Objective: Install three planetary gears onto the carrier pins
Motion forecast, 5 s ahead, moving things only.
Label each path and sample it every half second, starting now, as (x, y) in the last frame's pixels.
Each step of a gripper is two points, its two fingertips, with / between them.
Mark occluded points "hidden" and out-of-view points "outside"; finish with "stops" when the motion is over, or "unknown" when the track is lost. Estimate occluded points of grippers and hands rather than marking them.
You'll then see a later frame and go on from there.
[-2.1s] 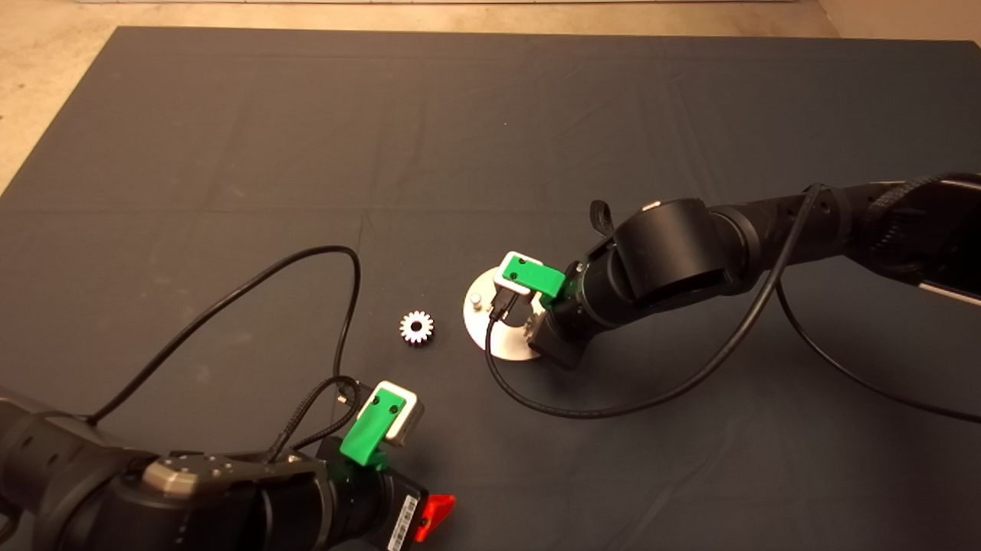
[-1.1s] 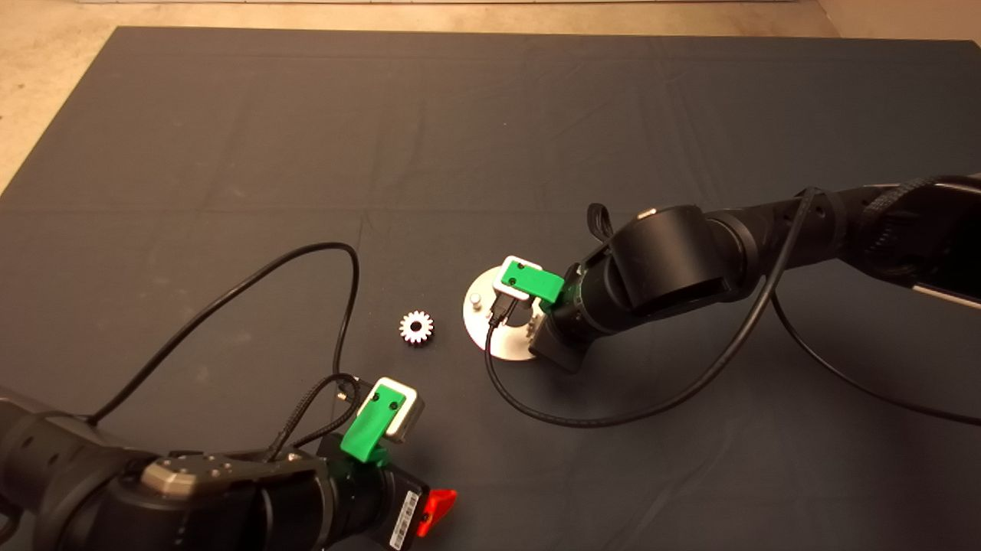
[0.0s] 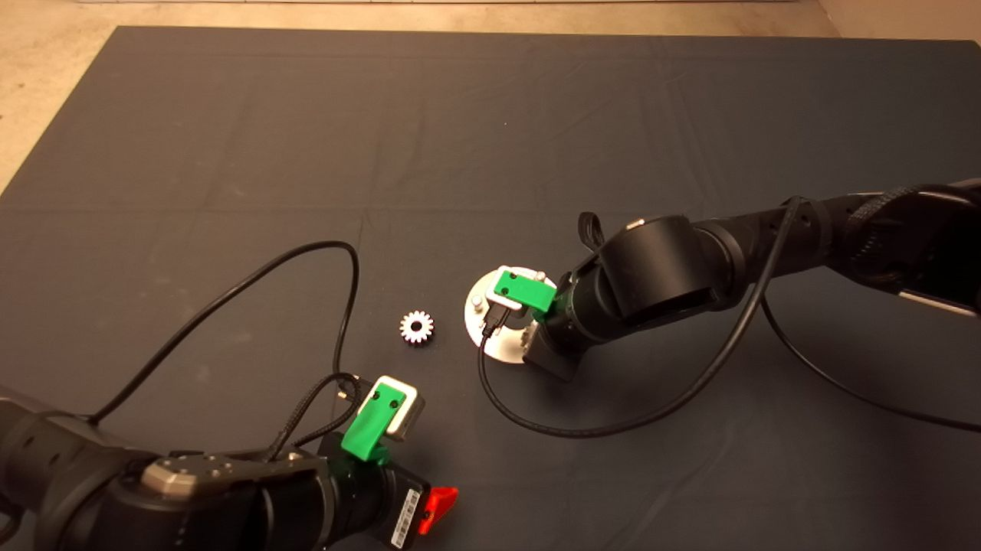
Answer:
robot's right gripper: (533, 352)/(543, 331) (532, 350)/(542, 330) (532, 351)/(543, 330) (533, 354)/(545, 330) (530, 358)/(547, 326) (528, 363)/(549, 324) (575, 286)/(603, 249) (688, 283)/(722, 256) (686, 314)/(719, 290) (682, 293)/(717, 271) (681, 281)/(715, 261)

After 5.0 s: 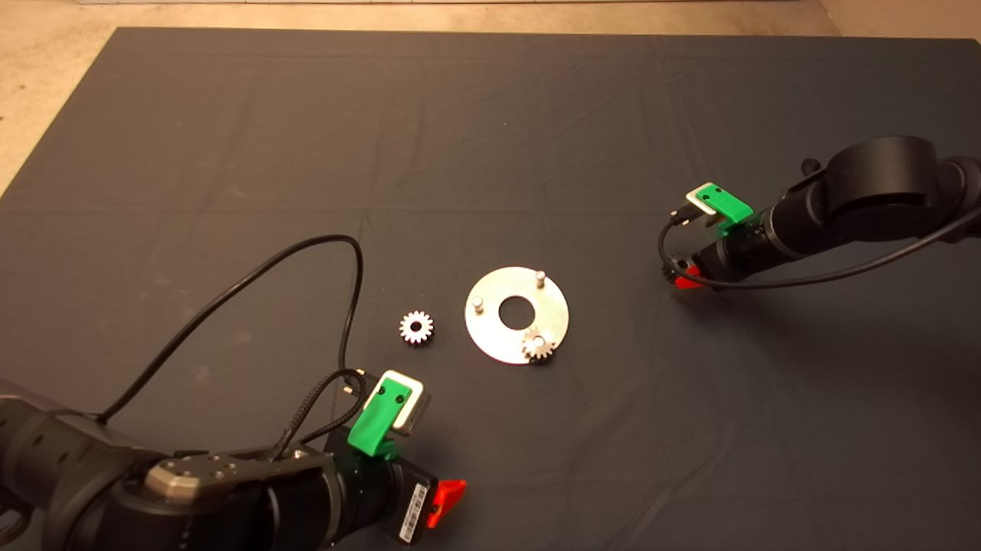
small silver gear: (679, 269) (679, 269) (679, 269) (679, 269) (678, 268) (678, 268) (677, 268) (660, 272) (624, 220) (573, 261) (563, 281)
robot's right gripper: (681, 281)/(715, 261) (676, 276)/(710, 257) (672, 279)/(705, 262) (663, 276)/(695, 260) (667, 274)/(693, 261) (671, 272)/(690, 262) (671, 272)/(690, 263) (649, 281)/(665, 272) (616, 226)/(631, 214) (572, 272)/(586, 254) (561, 303)/(573, 285)

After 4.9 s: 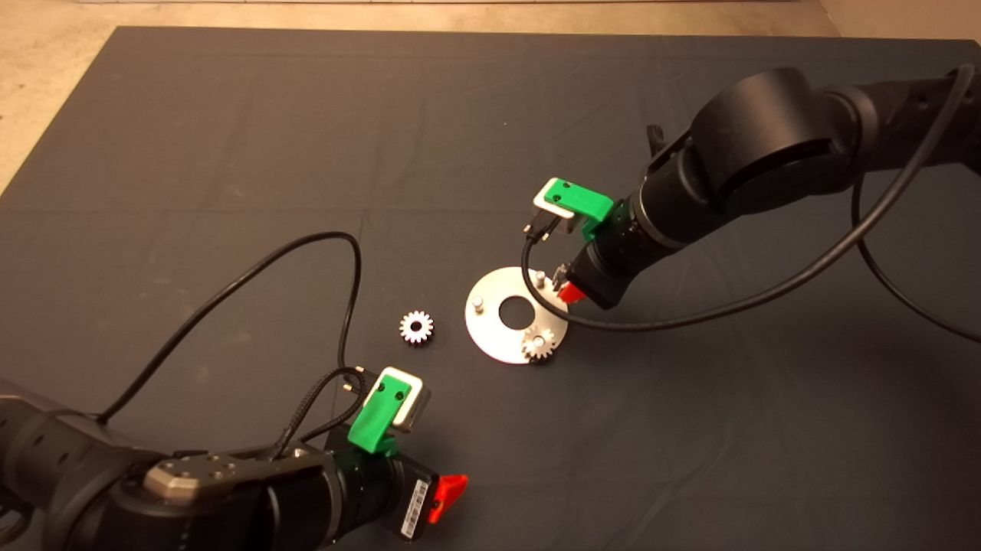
small silver gear: (567, 282) (550, 279) (538, 272) stops
robot's right gripper: (564, 292)/(577, 274) (546, 284)/(559, 267) (529, 277)/(542, 261) (534, 277)/(546, 261) (538, 271)/(550, 256) (537, 279)/(549, 263) (535, 279)/(547, 264) (533, 279)/(545, 264) stops

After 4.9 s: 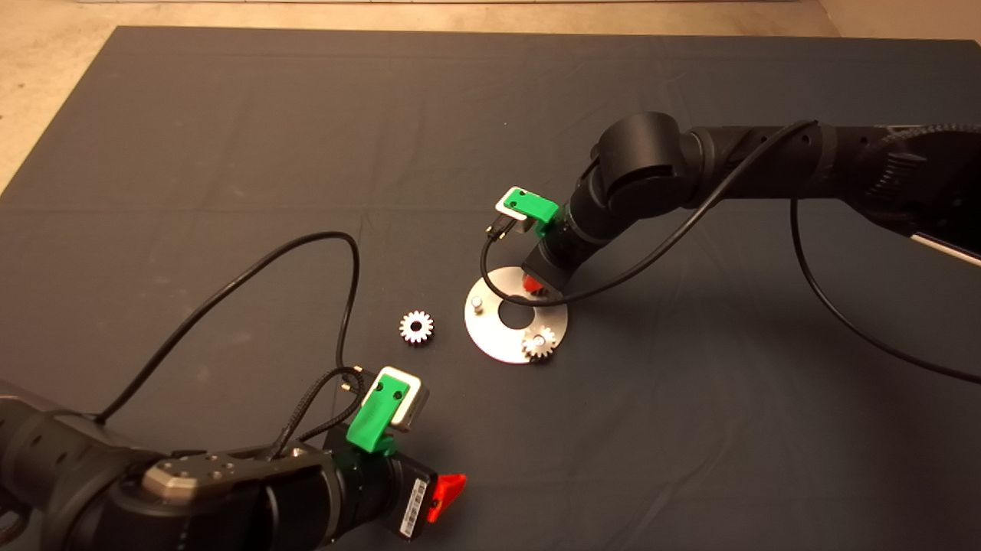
robot's left gripper: (393, 447)/(455, 477) (393, 447)/(454, 476) (388, 446)/(450, 475) (391, 445)/(452, 476) (370, 407)/(427, 446) (322, 369)/(374, 416) (319, 335)/(369, 371) (342, 329)/(392, 365) (365, 321)/(414, 358) (376, 323)/(425, 358) (385, 323)/(434, 357)
robot's right gripper: (529, 283)/(548, 259) (526, 287)/(551, 255) (572, 281)/(598, 251) (709, 377)/(740, 342) (756, 380)/(793, 350) (781, 379)/(820, 353) (781, 379)/(820, 353) (781, 380)/(820, 354) (784, 381)/(824, 355) (792, 381)/(832, 356) (794, 381)/(834, 357)

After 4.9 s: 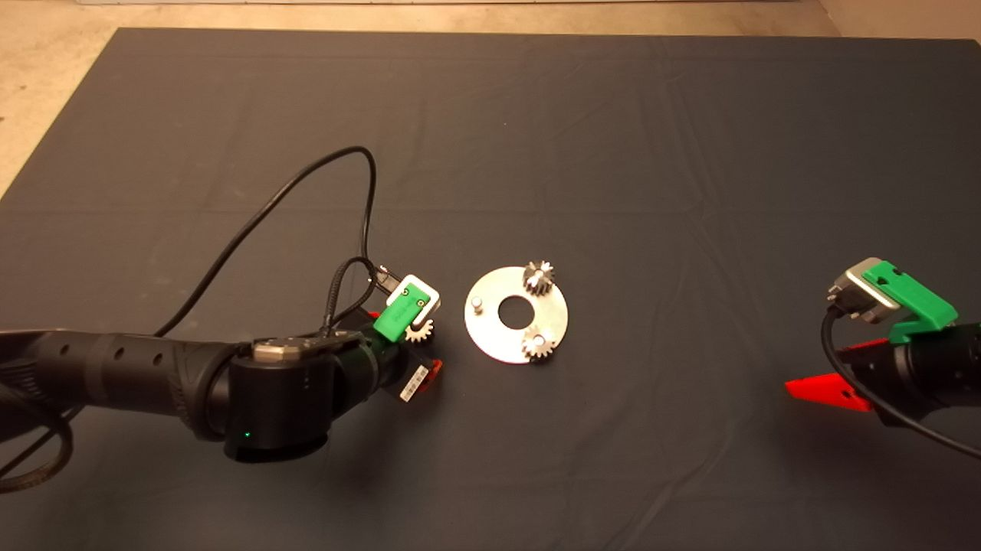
robot's left gripper: (385, 326)/(434, 360) (389, 318)/(438, 351) (399, 316)/(444, 347) (403, 318)/(442, 345) (404, 315)/(443, 342) (409, 326)/(442, 348) (412, 327)/(439, 346) (413, 328)/(434, 343) (415, 329)/(433, 342) (415, 339)/(431, 352) (425, 305)/(439, 317)
robot's right gripper: (793, 381)/(834, 356) (805, 384)/(848, 360) (823, 389)/(867, 366) (824, 390)/(867, 367) (837, 392)/(881, 369) (850, 395)/(895, 371) (854, 396)/(898, 372) (854, 402)/(898, 378) stops

